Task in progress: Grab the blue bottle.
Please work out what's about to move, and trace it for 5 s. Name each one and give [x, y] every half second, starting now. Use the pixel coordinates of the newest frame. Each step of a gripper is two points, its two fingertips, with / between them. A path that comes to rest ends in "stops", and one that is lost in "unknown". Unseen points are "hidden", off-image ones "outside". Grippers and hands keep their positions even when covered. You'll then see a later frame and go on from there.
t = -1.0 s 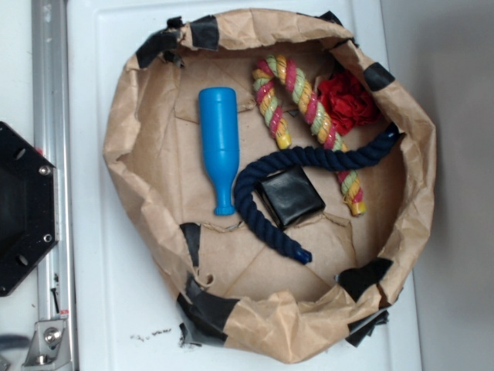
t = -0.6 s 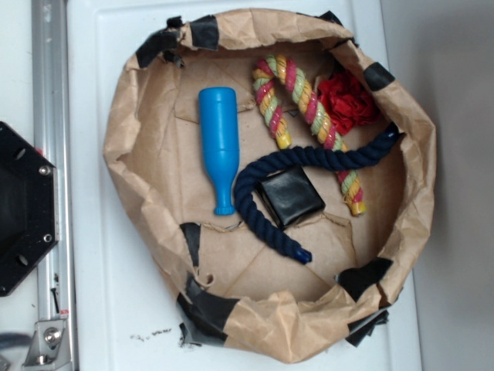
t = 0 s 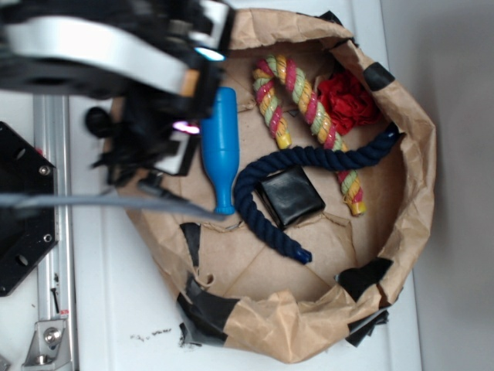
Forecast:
blue plastic bottle: [219, 145] [218, 143] [212, 133] [206, 123] [212, 126] [216, 128] stops
navy blue rope: [297, 182] [298, 183] [301, 188] [304, 192] stops
robot's right gripper: [226, 63]/[196, 149] [274, 99]/[226, 153] [278, 130]/[236, 169] [267, 136]/[237, 163] [310, 124]/[293, 144] [316, 146]/[291, 178] [251, 127]/[196, 171] [233, 104]/[189, 161] [234, 104]/[189, 161] [225, 94]/[191, 156] [205, 95]/[215, 165]

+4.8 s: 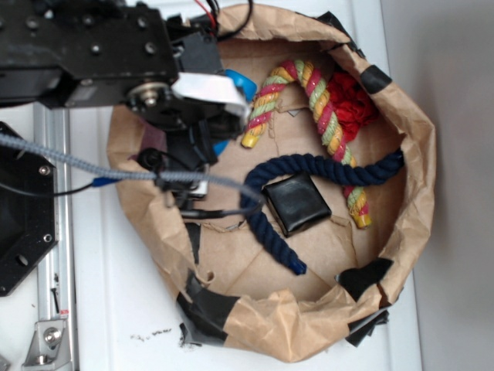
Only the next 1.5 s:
blue plastic bottle: [218, 129] [218, 129] [228, 118] [255, 109]
robot's right gripper: [214, 96]/[206, 166] [205, 94]/[231, 160] [222, 99]/[243, 156] [253, 86]/[258, 148]

